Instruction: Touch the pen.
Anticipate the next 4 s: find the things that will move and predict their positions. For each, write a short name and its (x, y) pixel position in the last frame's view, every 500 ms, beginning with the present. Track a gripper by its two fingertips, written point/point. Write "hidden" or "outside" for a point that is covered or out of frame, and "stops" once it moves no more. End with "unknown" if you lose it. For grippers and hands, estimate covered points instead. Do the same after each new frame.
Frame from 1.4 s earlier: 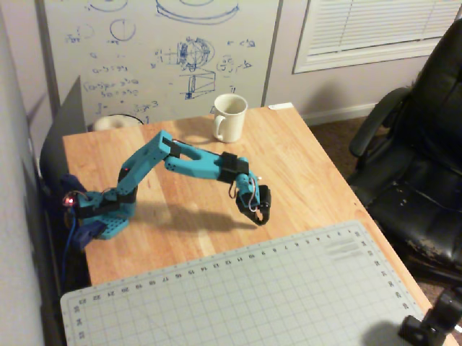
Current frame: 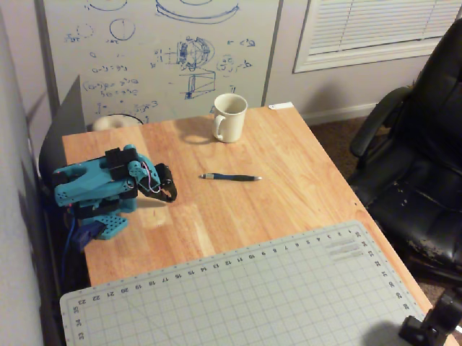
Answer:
black robot gripper: (170, 202)/(174, 200) (190, 187)/(193, 185) (209, 172)/(212, 170) (229, 156)/(232, 155) (235, 173)/(238, 171) (231, 179)/(235, 176) (236, 173)/(240, 171) (235, 181)/(239, 179) (235, 183)/(239, 181)

